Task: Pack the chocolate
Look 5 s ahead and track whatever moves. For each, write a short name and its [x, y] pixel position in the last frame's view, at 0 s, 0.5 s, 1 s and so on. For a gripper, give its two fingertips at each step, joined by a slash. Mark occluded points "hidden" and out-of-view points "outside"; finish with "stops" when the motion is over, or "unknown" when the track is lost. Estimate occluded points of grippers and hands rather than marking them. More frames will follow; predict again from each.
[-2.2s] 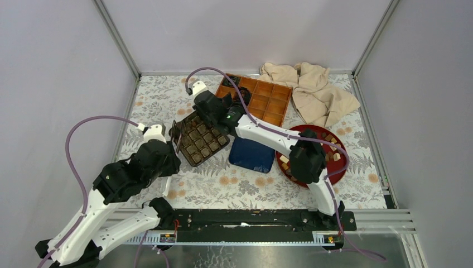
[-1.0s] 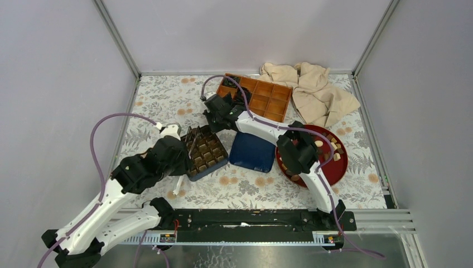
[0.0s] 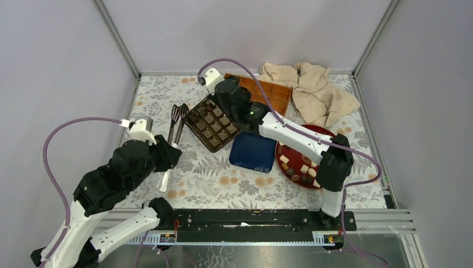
blue chocolate box with brown grid insert: [213, 123] [210, 134] [207, 145] [205, 154] [204, 154] [201, 158] stops
metal tongs with white handle: [172, 147] [175, 152] [178, 156] [182, 160] [185, 164] [187, 169] [191, 170] [193, 170] [193, 169] [195, 167] [202, 163]
robot's left gripper: [173, 151]/[181, 150] [173, 151]/[181, 150] [178, 157]/[186, 156] [183, 164]/[191, 164] [186, 168]/[193, 167] [187, 173]/[195, 172] [189, 176]/[197, 176] [189, 176]/[197, 176] [190, 174]/[198, 174] [188, 174]/[198, 173] [200, 167]/[207, 167]
robot's right gripper: [221, 93]/[222, 92] [222, 91]/[223, 90] [211, 117]/[212, 116] [210, 130]/[217, 128] [211, 131]/[218, 130] [208, 134]/[212, 134] [214, 130]/[222, 128] [228, 116]/[235, 113] [238, 121]/[246, 117] [247, 124]/[257, 118] [280, 129]/[289, 119]

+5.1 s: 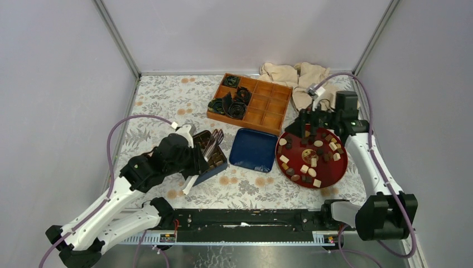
metal tongs with white handle: [202, 162] [227, 159] [259, 172] [270, 170] [285, 169] [297, 171] stops
robot's left gripper: [203, 166]/[210, 166] [229, 165]/[234, 166] [257, 177]/[262, 180] [266, 175]/[271, 178] [284, 171]/[289, 174] [289, 175]/[295, 178] [288, 175]/[295, 180] [286, 172]/[293, 177] [285, 172]/[292, 176] stops
robot's right gripper: [285, 129]/[294, 120] [300, 134]/[311, 127] [303, 133]/[315, 128] [307, 131]/[320, 127] [317, 126]/[330, 125] stops

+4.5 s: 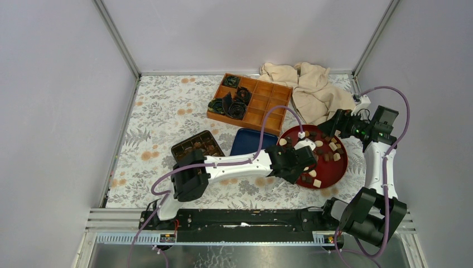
metal tongs with white handle: [300, 170] [298, 169] [296, 169] [294, 167] [289, 164] [269, 165] [221, 157] [190, 164] [188, 165] stops
white chocolate piece: hidden hidden hidden hidden hidden [286, 150] [234, 133] hidden hidden hidden hidden
robot's left gripper: [283, 171]/[291, 176] [283, 169]/[291, 174] [281, 169]/[289, 174] [282, 167]/[289, 172] [280, 166]/[287, 171] [263, 168]/[270, 173] [217, 160]/[226, 161] [182, 170]/[191, 170] [180, 175]/[189, 175] stops

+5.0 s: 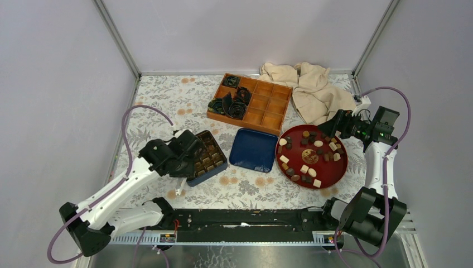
metal tongs with white handle: [187, 167] [220, 161] [265, 158] [279, 156] [282, 155] [282, 153] [278, 153] [250, 156] [199, 161] [187, 169] [183, 171]
robot's left gripper: [182, 173]/[191, 173] [218, 166]/[224, 166] [267, 164]/[274, 167] [269, 163]/[276, 167] [270, 160]/[278, 165] [270, 156]/[278, 161] [271, 158]/[275, 161] [245, 162]/[250, 164] [188, 168]/[194, 168] [179, 176]/[184, 176] [177, 178]/[183, 178]

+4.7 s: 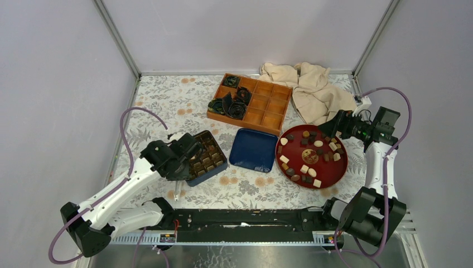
metal tongs with white handle: [183, 171] [182, 171] [181, 171] [197, 162] [219, 151] [242, 163] [249, 169] [248, 168] [248, 168] [248, 169] [256, 182]
blue square lid: [253, 150] [253, 150] [253, 150] [253, 150] [253, 150] [253, 150] [253, 150] [253, 150] [253, 150] [241, 147] [238, 146]
red round plate of chocolates: [312, 156] [312, 156] [312, 156] [312, 156] [312, 156] [312, 156] [312, 156] [312, 156] [310, 156] [294, 169] [289, 172]
robot's left gripper: [178, 177]/[184, 177] [176, 180]/[183, 180] [174, 180]/[184, 179] [187, 169]/[195, 169] [221, 157]/[226, 158] [245, 171]/[249, 174] [247, 174]/[252, 177] [245, 173]/[250, 176] [245, 172]/[250, 176] [244, 173]/[249, 176] [251, 186]/[256, 190]
robot's right gripper: [318, 126]/[330, 125] [318, 126]/[330, 125] [318, 126]/[330, 125] [317, 127]/[329, 125] [319, 127]/[333, 124] [326, 137]/[342, 135] [339, 142]/[346, 141] [346, 139]/[347, 139] [340, 146]/[340, 146] [323, 155]/[323, 155] [320, 146]/[323, 145]

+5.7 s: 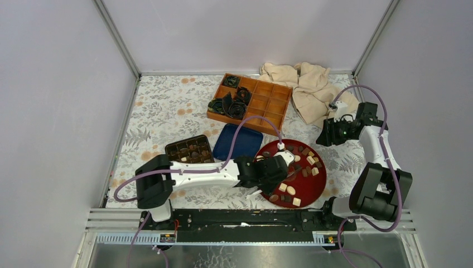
metal tongs with white handle: [275, 183] [277, 179] [277, 176] [271, 173] [247, 171] [215, 172] [192, 172] [192, 172] [197, 172] [228, 174] [255, 175]
robot's left gripper: [266, 182]/[273, 189] [268, 179]/[275, 186] [269, 179]/[275, 184] [265, 174]/[271, 179] [245, 169]/[251, 172] [202, 172]/[210, 173] [191, 178]/[199, 179] [190, 178]/[199, 179] [190, 177]/[199, 178] [220, 175]/[225, 177] [253, 180]/[258, 182]

